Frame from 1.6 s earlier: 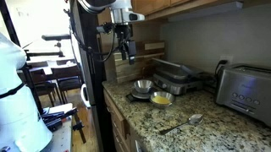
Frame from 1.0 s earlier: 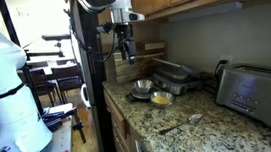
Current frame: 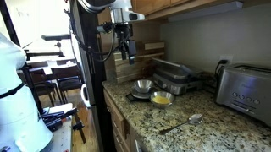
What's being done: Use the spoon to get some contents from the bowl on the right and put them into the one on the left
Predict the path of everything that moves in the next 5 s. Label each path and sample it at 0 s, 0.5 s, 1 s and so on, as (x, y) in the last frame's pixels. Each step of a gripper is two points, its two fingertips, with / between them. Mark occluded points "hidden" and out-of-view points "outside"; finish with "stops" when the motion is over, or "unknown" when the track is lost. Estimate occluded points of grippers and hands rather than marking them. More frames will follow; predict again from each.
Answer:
black two-finger gripper: (124, 60)/(132, 64) (124, 60)/(132, 64) (124, 60)/(132, 64) (128, 61)/(136, 66) (140, 66)/(150, 72) (151, 72)/(163, 78) (157, 73)/(170, 79) (158, 73)/(171, 80) (167, 78)/(181, 86) (177, 90)/(192, 100) (183, 101)/(199, 113)

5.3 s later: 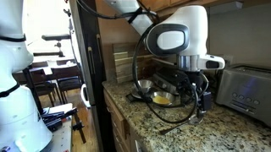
metal spoon: (183, 124) (183, 124) (183, 124) (183, 124) (183, 124) (183, 121) (183, 116) (183, 110) (181, 99) (176, 114) (171, 124)
black two-finger gripper: (184, 107)/(200, 119) (182, 112)/(197, 126) (180, 114)/(195, 129) (179, 118)/(189, 128) (180, 124)/(184, 128) (181, 121)/(184, 124) (182, 116)/(185, 119) (183, 109)/(186, 111) (177, 96)/(181, 98) (176, 104)/(180, 106) (178, 116)/(183, 120)

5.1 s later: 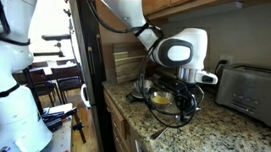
black two-finger gripper: (178, 117)/(184, 122) (182, 102)/(193, 109) (174, 93)/(187, 101) (165, 100)/(179, 110) (164, 109)/(179, 122) (165, 113)/(177, 123) (165, 116)/(175, 124) (164, 119)/(174, 126) (168, 120)/(174, 125) (172, 117)/(175, 120) (172, 117)/(177, 121)

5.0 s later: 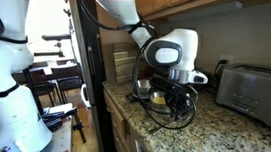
metal spoon: (169, 122) (170, 122) (170, 123) (170, 123) (170, 123) (170, 123) (171, 123) (171, 123) (171, 123) (171, 119) (166, 105)
black two-finger gripper: (172, 117)/(177, 121) (173, 113)/(183, 120) (173, 113)/(185, 121) (168, 114)/(183, 124) (167, 117)/(181, 127) (166, 119)/(179, 130) (169, 120)/(178, 129) (171, 121)/(177, 127) (173, 122)/(176, 125) (173, 116)/(176, 119) (169, 102)/(171, 104)

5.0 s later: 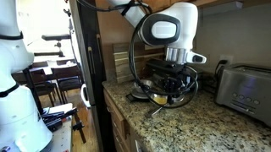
metal spoon: (166, 105) (160, 95) (161, 94) (161, 93) (162, 93) (161, 91) (160, 90) (161, 91) (162, 92) (164, 93) (167, 94)
black two-finger gripper: (169, 102)/(171, 104) (163, 93)/(165, 96) (162, 95)/(164, 97) (162, 97)/(164, 98) (162, 97)/(164, 99) (161, 96)/(163, 97) (160, 94)/(162, 96) (160, 96)/(162, 98) (160, 98)/(162, 100) (161, 100)/(164, 101) (164, 100)/(167, 101)

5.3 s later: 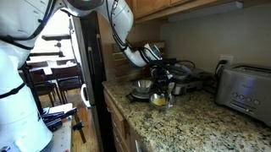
metal spoon: (168, 95) (169, 99) (170, 103) (169, 104) (166, 102) (164, 99) (163, 97) (161, 95) (159, 91) (155, 86) (152, 84)
black two-finger gripper: (166, 100)/(169, 100) (167, 103)/(170, 103) (168, 106)/(171, 105) (167, 105)/(170, 105) (165, 103)/(168, 102) (163, 101)/(166, 100) (161, 98)/(164, 97) (160, 95)/(163, 94) (158, 91)/(160, 90) (154, 87)/(157, 86) (151, 85)/(154, 84)

